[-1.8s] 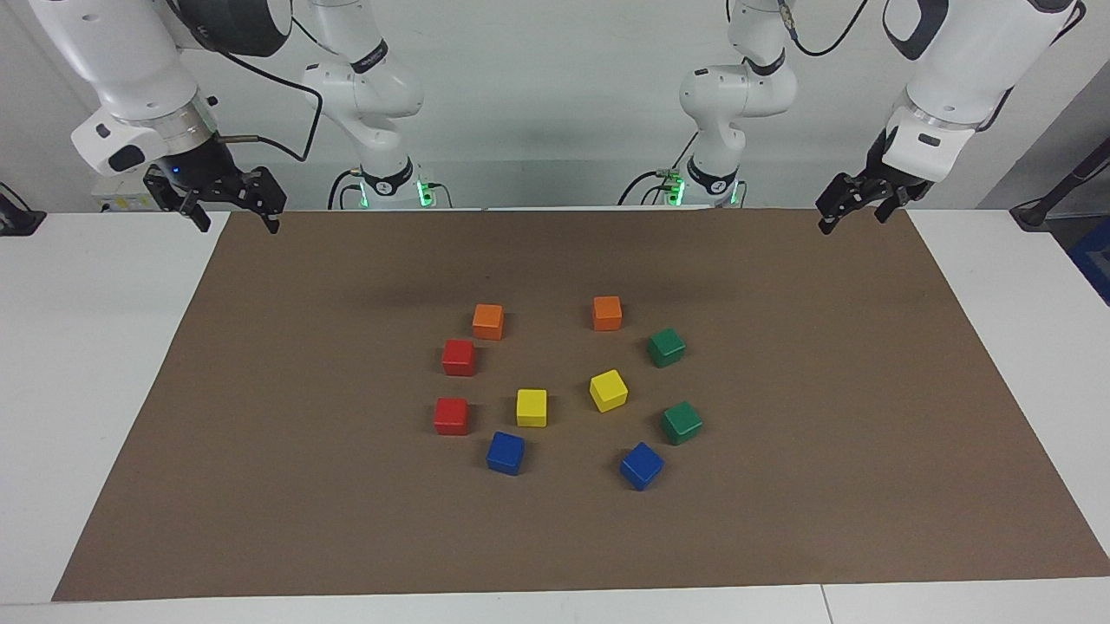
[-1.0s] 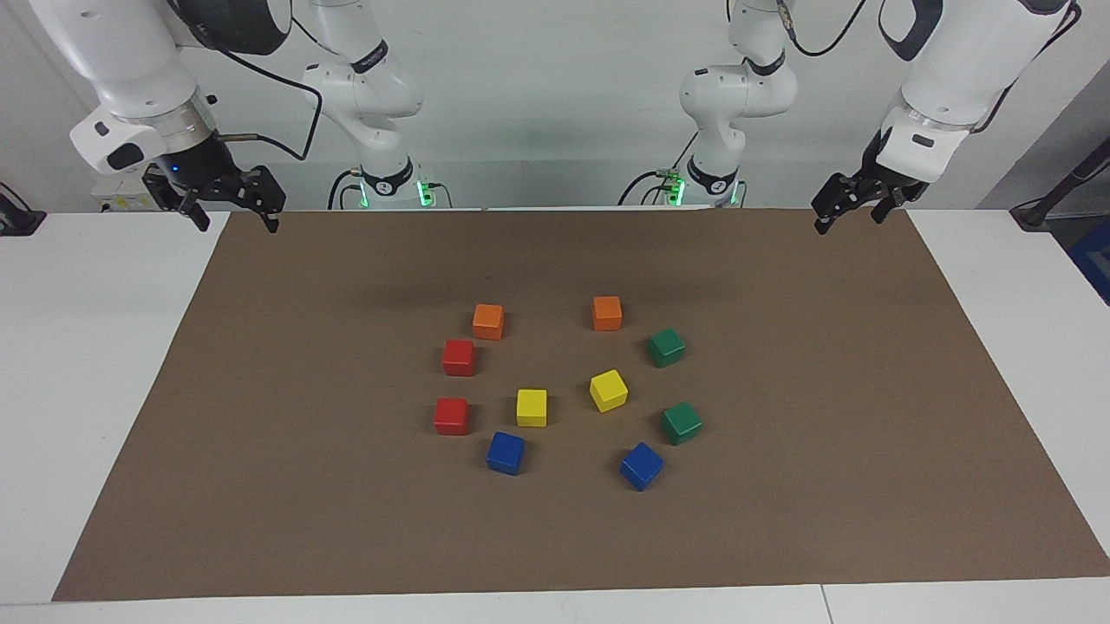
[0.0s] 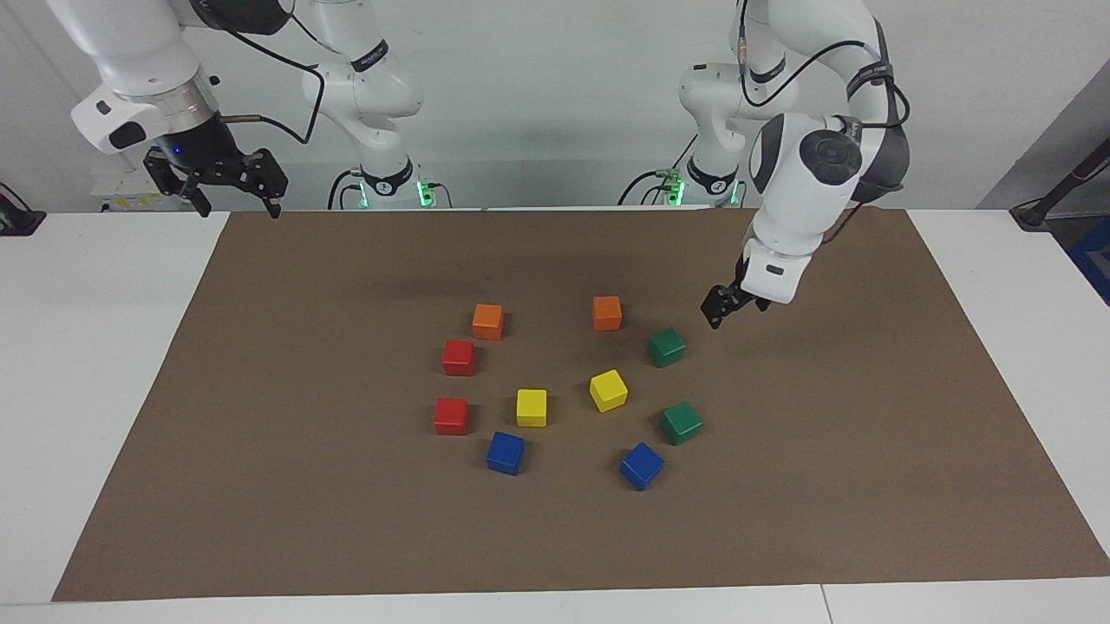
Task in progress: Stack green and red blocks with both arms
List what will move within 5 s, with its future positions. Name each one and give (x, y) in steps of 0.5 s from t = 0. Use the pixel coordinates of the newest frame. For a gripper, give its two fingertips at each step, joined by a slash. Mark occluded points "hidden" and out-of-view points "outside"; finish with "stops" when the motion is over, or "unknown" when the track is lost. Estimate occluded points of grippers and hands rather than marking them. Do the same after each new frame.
green block: (666, 347) (666, 347) (666, 347) (668, 348) (723, 346) (793, 345) (838, 353) (831, 365) stops
robot's left gripper: (715, 325)/(758, 309) (661, 346)/(700, 327) (647, 357)/(683, 337) (647, 359)/(681, 341) (676, 356)/(697, 345) (793, 349)/(820, 345) (824, 360)/(851, 359) (818, 369)/(843, 366) (811, 370)/(836, 367) (810, 371)/(835, 368) (817, 372)/(862, 365)
robot's right gripper: (209, 211)/(273, 213) (267, 222)/(328, 220) (367, 260)/(421, 264) (417, 313)/(465, 322) (432, 332)/(478, 338) (434, 338)/(480, 341) (430, 348)/(475, 351) (430, 349)/(475, 352) (432, 353)/(473, 356) (442, 353)/(472, 356) (443, 355)/(469, 357)

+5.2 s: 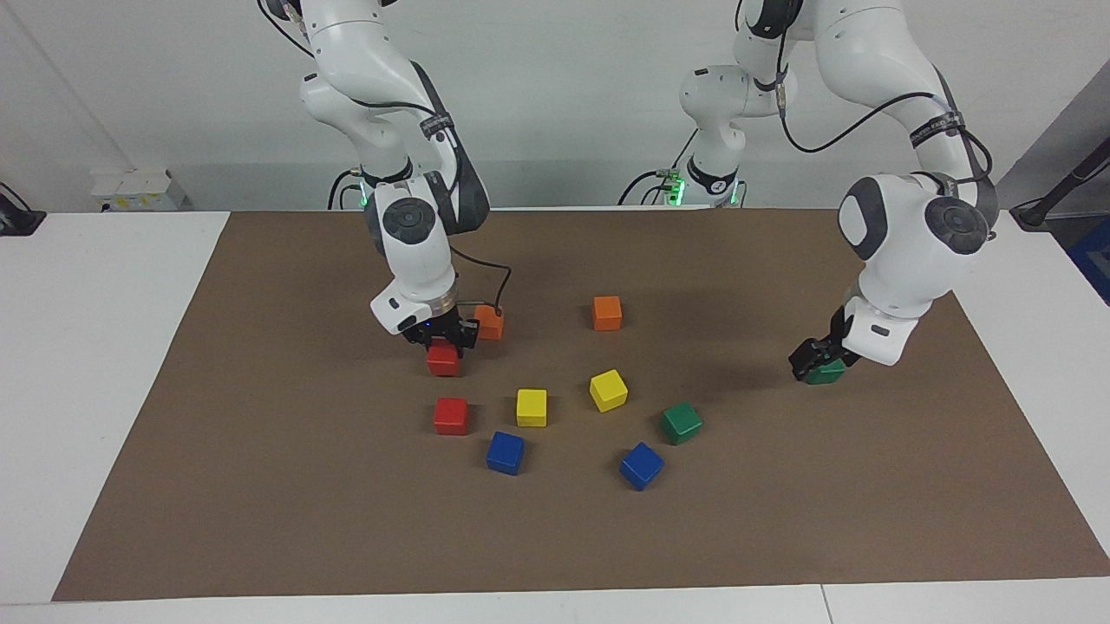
green block: (682, 421) (682, 421) (682, 421) (682, 421) (682, 421) (682, 421) (682, 422) (682, 423) (719, 405) (805, 359) (856, 329)
red block: (442, 357) (380, 355) (360, 365) (364, 372) stops
robot's left gripper: (801, 376)/(846, 363) (715, 414)/(757, 392) (675, 429)/(717, 406) (667, 436)/(708, 415) (662, 432)/(701, 409) (665, 434)/(705, 411) (668, 438)/(704, 417) (671, 438)/(701, 420) (700, 429)/(721, 414) (798, 356)/(824, 347) (845, 333)/(873, 331)
robot's right gripper: (433, 353)/(459, 355) (368, 351)/(398, 349) (349, 364)/(378, 360) (353, 370)/(382, 367) (355, 375)/(383, 372) (348, 375)/(378, 372) (338, 372)/(386, 368) (342, 352)/(393, 351) (406, 352)/(457, 357) (423, 387)/(473, 395) (414, 401)/(463, 409)

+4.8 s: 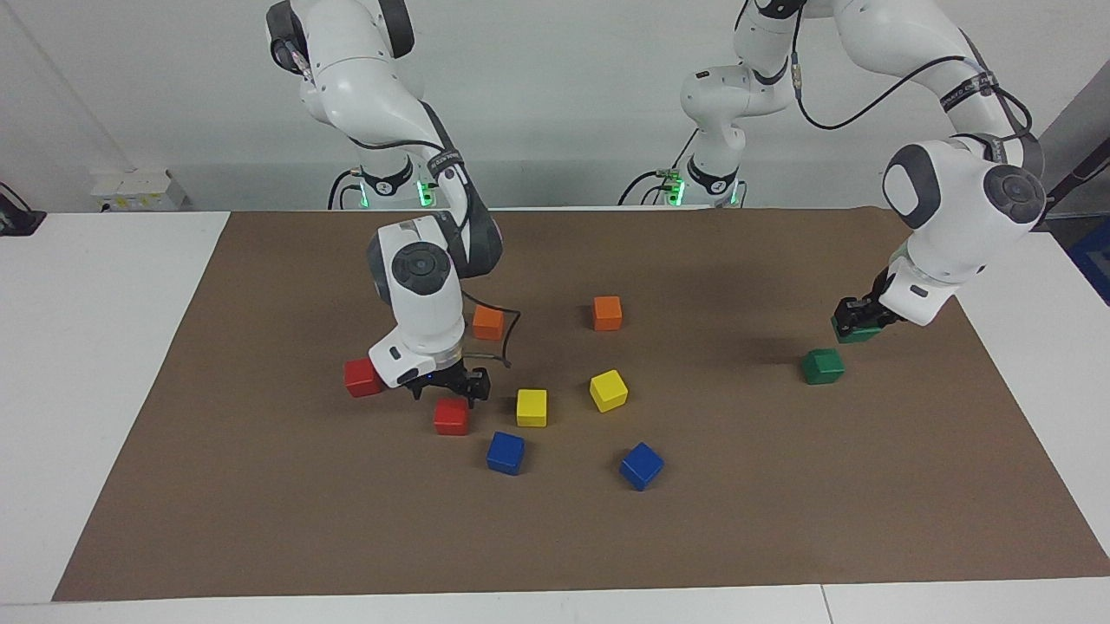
green block: (858, 326) (852, 336) (846, 343) (842, 346) stops
red block: (451, 416) (451, 416) (451, 416) (451, 416) (450, 416) (440, 408) (406, 381) (360, 356) (351, 355) stops
robot's left gripper: (845, 332)/(873, 328) (839, 340)/(867, 338) (831, 349)/(858, 347) (830, 354)/(856, 351) (829, 359)/(855, 356) (827, 360)/(854, 357) (824, 361)/(855, 357) (818, 357)/(863, 353) (842, 312)/(891, 307) (851, 256)/(902, 251) (857, 242)/(910, 238)
robot's right gripper: (419, 397)/(468, 406) (417, 406)/(466, 414) (421, 414)/(471, 421) (425, 415)/(472, 422) (430, 417)/(467, 422) (432, 415)/(461, 419) (385, 377)/(416, 374) (349, 362)/(379, 355) (338, 363)/(367, 355) stops

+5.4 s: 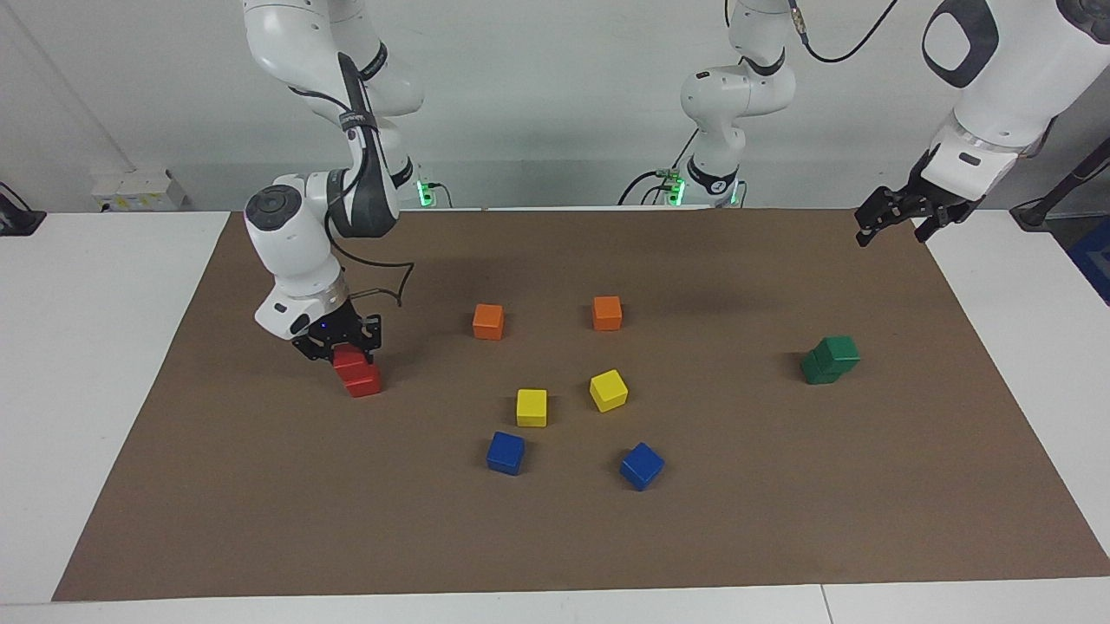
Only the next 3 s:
robot's left gripper: (865, 242)/(919, 238) (854, 244)/(910, 242) (851, 237)/(907, 234) (847, 232)/(902, 230) (840, 233)/(896, 232) stops
robot's right gripper: (339, 367)/(368, 361) (329, 365)/(376, 358) (313, 358)/(367, 352) (262, 326)/(324, 323) (226, 224)/(290, 224) stops

